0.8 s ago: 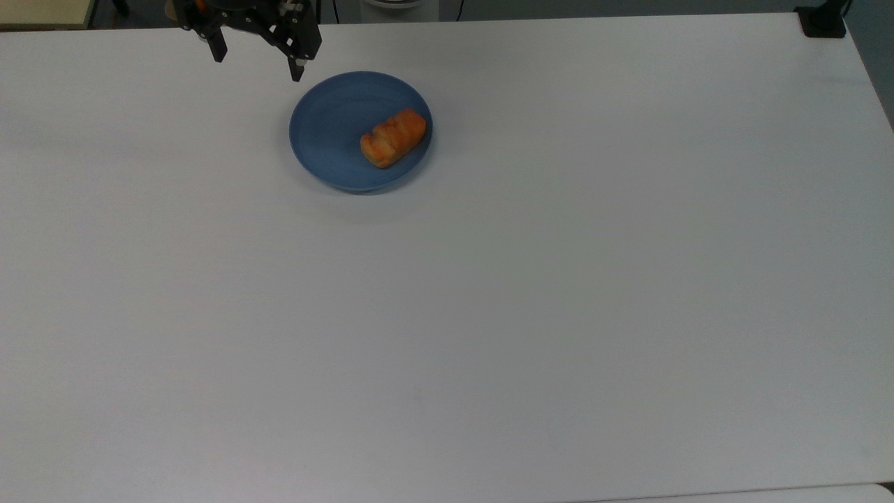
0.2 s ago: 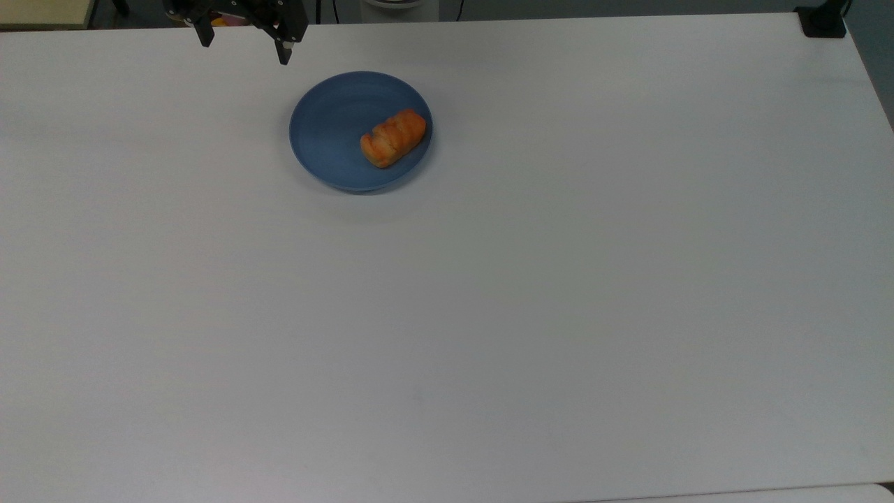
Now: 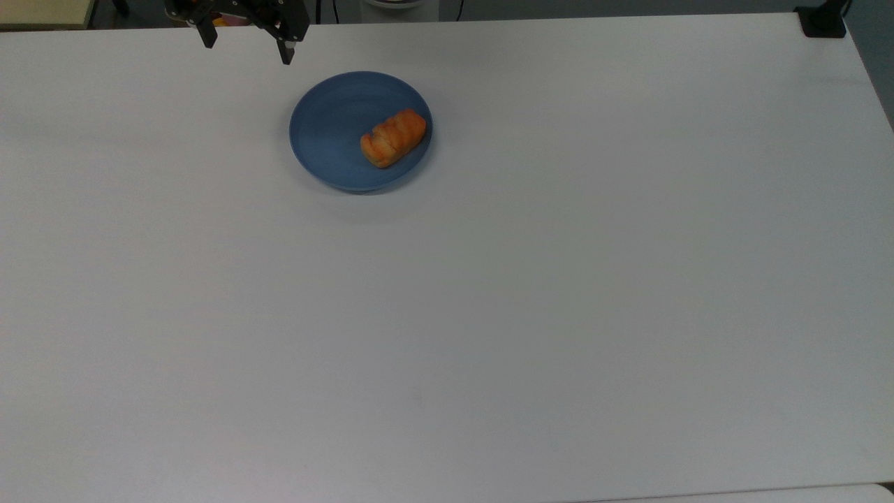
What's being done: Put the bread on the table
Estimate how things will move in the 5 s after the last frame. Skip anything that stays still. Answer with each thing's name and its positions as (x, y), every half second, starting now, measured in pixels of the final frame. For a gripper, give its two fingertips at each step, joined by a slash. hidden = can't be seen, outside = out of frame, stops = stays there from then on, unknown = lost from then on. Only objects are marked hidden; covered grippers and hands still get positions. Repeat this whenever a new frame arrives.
golden-brown bread roll: (394, 138) (394, 138) (394, 138) (394, 138) (394, 138) (393, 134) (370, 87) (255, 41) (129, 57) (92, 111) (107, 135)
gripper: (215, 44)/(285, 60) (241, 48)/(310, 60) (333, 74)/(391, 93) (368, 93)/(411, 126) (373, 116)/(408, 148) (387, 133)/(399, 142) (380, 86)/(386, 88) (264, 29)/(271, 30) (111, 46)/(121, 45) (88, 112)/(100, 112) (93, 138)/(125, 136)

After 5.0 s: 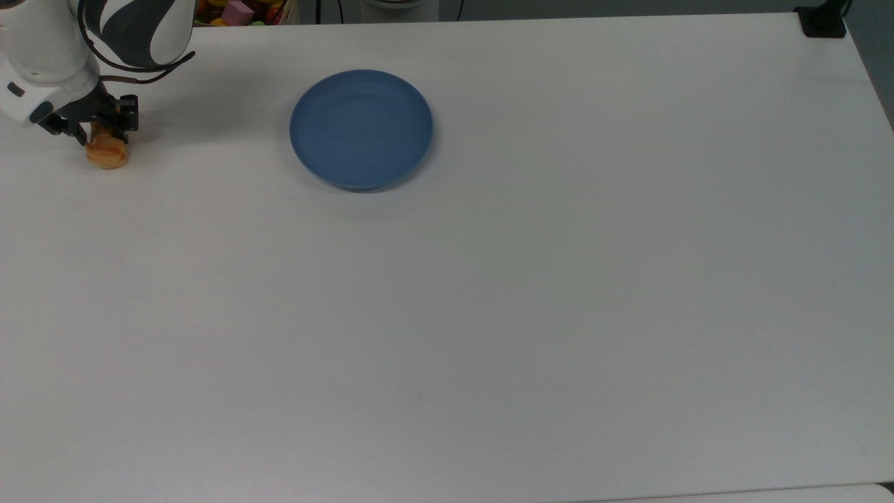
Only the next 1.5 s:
gripper: (92, 138)/(126, 136) (77, 132)/(137, 130) (65, 120)/(129, 128) (166, 73)/(236, 80)

